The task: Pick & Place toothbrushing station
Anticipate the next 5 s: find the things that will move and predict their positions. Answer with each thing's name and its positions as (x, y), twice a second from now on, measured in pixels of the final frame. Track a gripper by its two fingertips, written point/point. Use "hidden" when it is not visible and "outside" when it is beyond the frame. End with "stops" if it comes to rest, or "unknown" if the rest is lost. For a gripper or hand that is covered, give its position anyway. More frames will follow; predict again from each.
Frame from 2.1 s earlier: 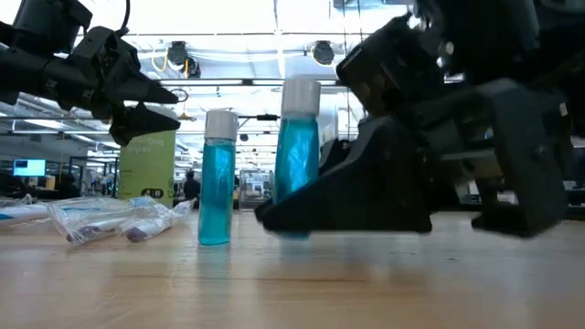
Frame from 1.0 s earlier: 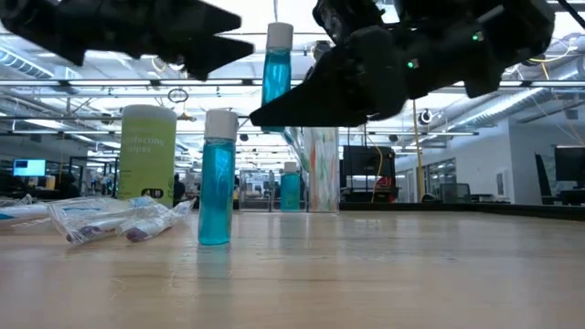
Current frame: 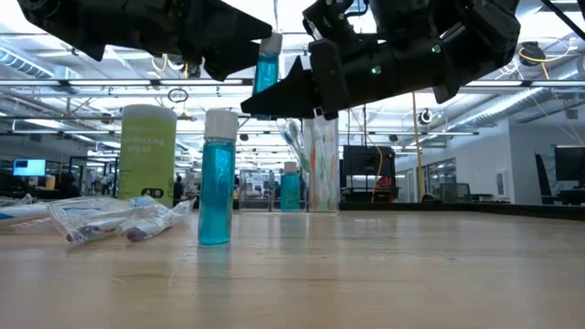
small blue mouthwash bottle: (267, 77) (266, 72) (266, 72) (267, 73) (266, 63) (265, 62) (270, 97) (277, 129) (285, 148) (285, 158) (282, 160)
robot's left gripper: (277, 53)/(270, 33) (277, 45)/(270, 30) (284, 52)/(279, 38) (285, 50)/(282, 39) (279, 15)/(278, 8) (273, 43)/(275, 39) (277, 76)/(279, 73) (284, 116)/(287, 114) (295, 134)/(297, 132) (295, 140)/(298, 138) (289, 140)/(292, 138)
robot's right gripper: (248, 105)/(253, 106) (248, 101)/(252, 103) (248, 102)/(252, 103) (247, 101)/(253, 103) (248, 109)/(255, 112) (287, 143)/(289, 144) (355, 96)/(351, 104) (377, 58)/(371, 68) (376, 66)/(370, 75) stops

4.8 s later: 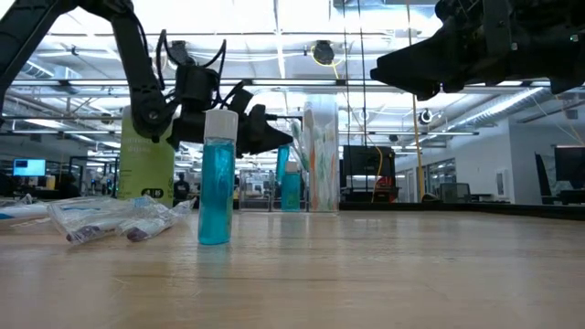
small blue mouthwash bottle: (282, 160) (282, 161) (282, 164) (282, 169) (282, 171) (282, 176) (282, 183) stops
robot's left gripper: (289, 141)/(292, 139) (290, 140)/(292, 138) (291, 146)/(294, 144) (291, 153)/(294, 152) (291, 153)/(294, 152) (287, 155)/(295, 151) (287, 124)/(295, 118) (274, 71)/(275, 60) (245, 48)/(226, 21) (197, 32)/outside (219, 108)/(192, 82)
robot's right gripper: (376, 66)/(371, 75) (376, 65)/(370, 74) (376, 64)/(370, 74) (376, 64)/(370, 74) (376, 64)/(370, 74) (376, 64)/(370, 74) (376, 64)/(370, 74) (376, 64)/(370, 74) (376, 66)/(370, 78) (360, 89)/(353, 101) (358, 83)/(351, 95)

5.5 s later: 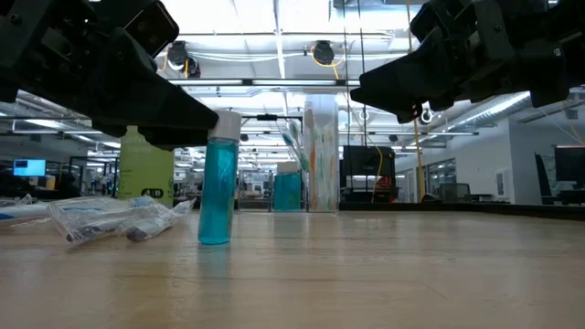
small blue mouthwash bottle: (219, 177) (218, 177) (219, 177) (220, 177) (220, 177) (219, 177) (219, 177) (219, 172) (235, 110) (261, 52) (278, 88)
robot's left gripper: (232, 137)/(213, 121) (230, 137)/(210, 120) (234, 141)/(219, 121) (230, 139)/(211, 122) (232, 140)/(212, 124) (244, 131)/(223, 116) (246, 133)/(228, 119) (233, 129)/(224, 124) (251, 45)/(246, 37) (256, 30)/(259, 27) (285, 77)/(288, 75)

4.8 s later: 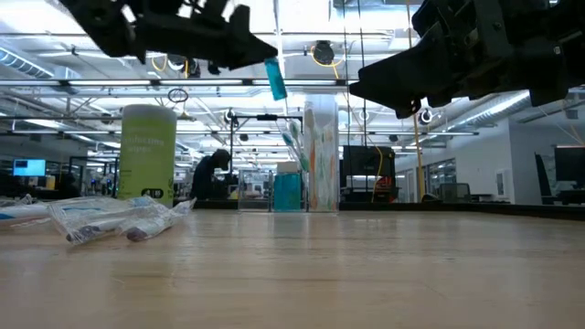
small blue mouthwash bottle: (273, 71) (285, 114) (296, 157) (296, 167) (297, 176) (297, 186) stops
robot's left gripper: (273, 54)/(277, 52) (295, 110)/(299, 109) (297, 139)/(301, 138) (298, 156)/(302, 155) (298, 159)/(302, 158) (295, 159)/(305, 157) (292, 119)/(303, 114) (273, 80)/(279, 72) (210, 100)/(216, 89) (137, 84)/(142, 70) (109, 103)/(116, 94)
robot's right gripper: (357, 79)/(350, 91) (357, 80)/(350, 91) (357, 80)/(350, 91) (357, 80)/(350, 91) (357, 80)/(350, 91) (357, 80)/(350, 91) (358, 81)/(350, 92) (358, 82)/(350, 93) (358, 84)/(351, 95) (374, 87)/(365, 98) (438, 61)/(425, 74)

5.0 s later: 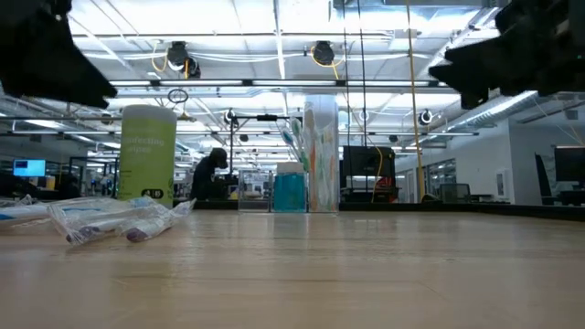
wrapped green and white toothbrush: (16, 205) (16, 205) (16, 205) (16, 205) (16, 205) (16, 205) (16, 208) (21, 203) (28, 191) (137, 104) (219, 88)
robot's left gripper: (109, 103)/(116, 94) (102, 117)/(107, 105) (103, 130)/(104, 105) (160, 147)/(171, 132) (35, 151)/(54, 146) outside/(9, 189) outside/(15, 207) outside/(9, 231) (30, 201)/(32, 201) (172, 74)/(173, 74) (237, 83)/(237, 83)
robot's right gripper: (438, 61)/(425, 74) (461, 73)/(450, 82) (456, 81)/(450, 87) stops

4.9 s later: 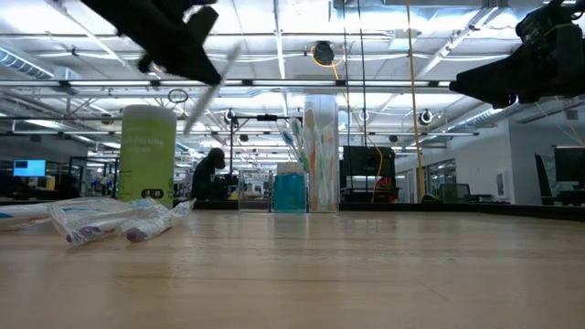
wrapped green and white toothbrush: (212, 89) (249, 88) (259, 120) (263, 144) (265, 157) (266, 162) stops
robot's left gripper: (220, 79)/(220, 79) (254, 81)/(254, 81) (264, 114)/(265, 114) (268, 140)/(269, 140) (270, 150)/(270, 150) (265, 148)/(272, 145) (263, 120)/(271, 117) (236, 111)/(241, 106) (164, 151)/(165, 142) (103, 188)/(113, 183) (39, 216)/(52, 212)

